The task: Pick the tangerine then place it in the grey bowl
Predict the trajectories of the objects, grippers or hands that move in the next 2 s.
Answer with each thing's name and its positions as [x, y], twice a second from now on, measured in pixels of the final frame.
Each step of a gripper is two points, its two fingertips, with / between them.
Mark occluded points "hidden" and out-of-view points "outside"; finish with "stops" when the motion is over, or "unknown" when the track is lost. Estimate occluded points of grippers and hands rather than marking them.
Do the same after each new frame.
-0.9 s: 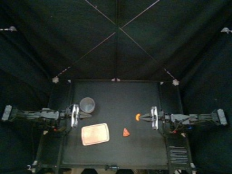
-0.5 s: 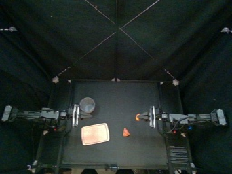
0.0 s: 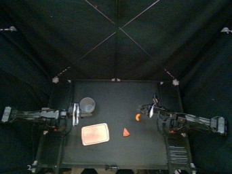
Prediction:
right gripper: [138, 106]/[137, 110] [138, 112]/[136, 113] [139, 114]/[135, 116] [139, 116]/[135, 117] [140, 117]/[136, 117]

